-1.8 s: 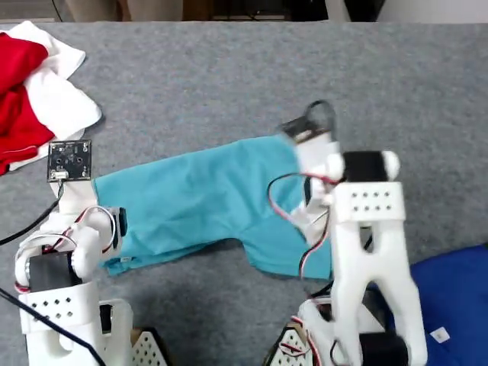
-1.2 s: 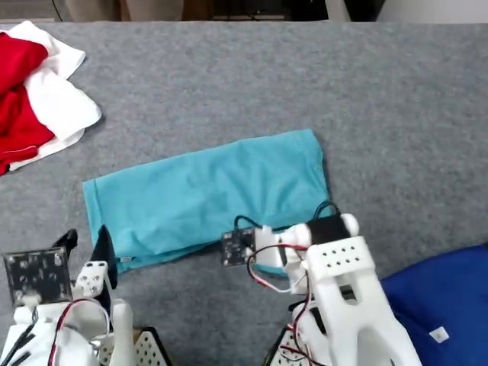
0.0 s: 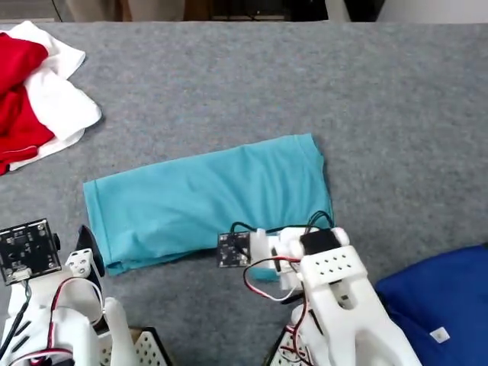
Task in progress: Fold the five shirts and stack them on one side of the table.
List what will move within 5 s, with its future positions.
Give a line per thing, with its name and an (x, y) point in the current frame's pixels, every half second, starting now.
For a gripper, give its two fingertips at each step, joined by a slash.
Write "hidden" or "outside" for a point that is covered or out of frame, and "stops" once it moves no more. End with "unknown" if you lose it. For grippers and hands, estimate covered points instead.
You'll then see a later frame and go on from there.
left gripper: (56, 235)/(82, 226) (56, 235)/(82, 226) (56, 235)/(82, 226) (60, 230)/(87, 222) (80, 204)/(109, 201) (122, 198)/(149, 197) (127, 203)/(150, 197) (125, 206)/(144, 199) (124, 206)/(143, 200) (124, 208)/(143, 202) (119, 212)/(135, 206)
right gripper: (297, 263)/(297, 268) (298, 231)/(298, 236) (290, 184)/(290, 189) (292, 162)/(291, 169) (300, 171)/(294, 186) (303, 192)/(296, 213) (289, 196)/(281, 216) (295, 201)/(284, 219) (321, 183)/(306, 198) (303, 183)/(287, 195) (298, 181)/(278, 190)

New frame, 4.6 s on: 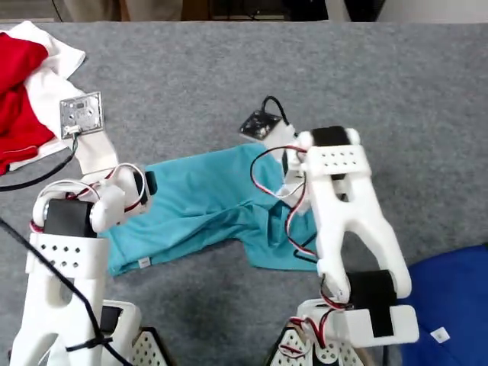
left gripper: (124, 208)/(143, 202) (118, 213)/(133, 207) (118, 213)/(133, 207) (118, 213)/(133, 207) (118, 213)/(133, 207) (118, 213)/(133, 208) (118, 216)/(133, 211) (113, 224)/(131, 220) (82, 246)/(104, 241) (40, 258)/(59, 253) (26, 251)/(36, 249)
right gripper: (297, 184)/(281, 196) (298, 180)/(278, 189) (300, 190)/(278, 194) (294, 194)/(284, 196) (310, 184)/(304, 185) (334, 169)/(328, 168) (335, 164)/(327, 164) (336, 167)/(317, 167) (297, 206)/(278, 211) (285, 224)/(270, 235) (300, 227)/(288, 242)

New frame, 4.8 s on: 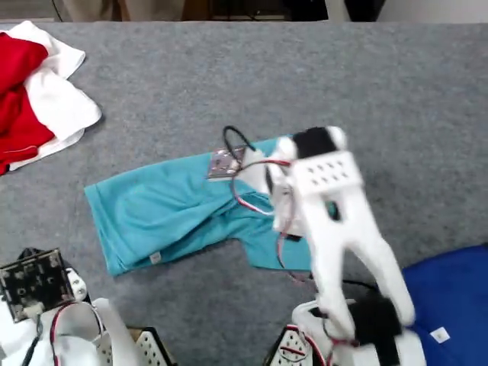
right gripper: (300, 222)/(286, 237) (301, 234)/(291, 250) (302, 245)/(297, 263) (303, 257)/(302, 276) (303, 257)/(302, 276) (299, 257)/(300, 276) stops

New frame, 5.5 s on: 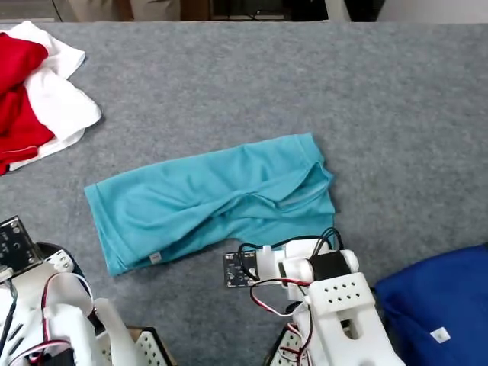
left gripper: (31, 246)/(37, 244) (31, 246)/(37, 244) (31, 246)/(37, 244) (31, 246)/(37, 244) (31, 246)/(37, 244) (30, 245)/(36, 243) (50, 236)/(57, 234) (107, 217)/(114, 216) (85, 215)/(92, 213) (67, 221)/(74, 218) (62, 227)/(69, 224)
right gripper: (295, 258)/(297, 274) (296, 265)/(297, 269) (297, 244)/(298, 249) (292, 205)/(293, 210) (288, 161)/(288, 166) (300, 155)/(298, 167) (319, 189)/(314, 207) (318, 248)/(318, 267) (315, 259)/(316, 278) (314, 259)/(315, 278) (315, 256)/(316, 273)

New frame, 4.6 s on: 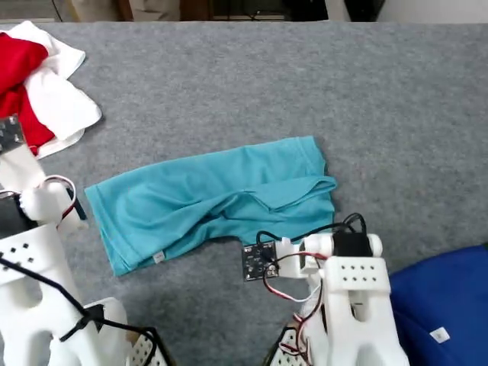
left gripper: (65, 222)/(72, 219) (61, 228)/(68, 225) (61, 228)/(68, 225) (61, 228)/(68, 225) (61, 228)/(68, 225) (62, 229)/(69, 226) (65, 233)/(72, 230) stops
right gripper: (313, 259)/(315, 278) (316, 255)/(316, 272) (319, 222)/(318, 240) (322, 190)/(320, 208) (310, 202)/(309, 221) (278, 246)/(284, 264) (271, 248)/(278, 266) (273, 252)/(279, 268) (279, 255)/(280, 259) (290, 225)/(291, 229) (288, 192)/(288, 197)

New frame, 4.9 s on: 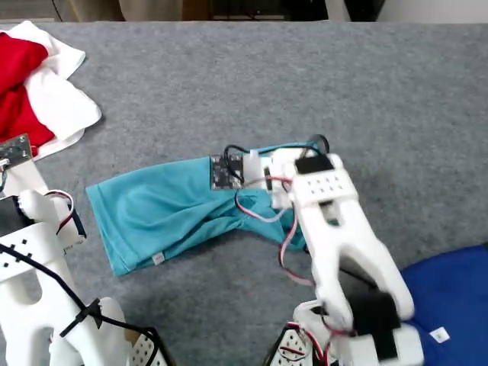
teal shirt: (221, 201) (223, 203) (225, 205) (226, 206) (226, 206) (226, 206) (226, 206) (226, 206) (226, 206) (227, 201) (228, 184)
left gripper: (65, 234)/(72, 231) (68, 234)/(75, 230) (71, 233)/(78, 230) (101, 235)/(108, 233) (172, 240)/(179, 241) (224, 243)/(231, 246) (225, 223)/(233, 226) (125, 194)/(136, 190) (122, 214)/(135, 210) (121, 211)/(133, 208) (120, 176)/(128, 174)
right gripper: (285, 194)/(286, 198) (300, 185)/(297, 194) (314, 176)/(308, 190) (338, 188)/(327, 201) (375, 231)/(358, 234) (486, 294)/(486, 280) outside (401, 188)/(381, 182) (312, 153)/(291, 161) (309, 159)/(291, 164) (319, 137)/(308, 140)

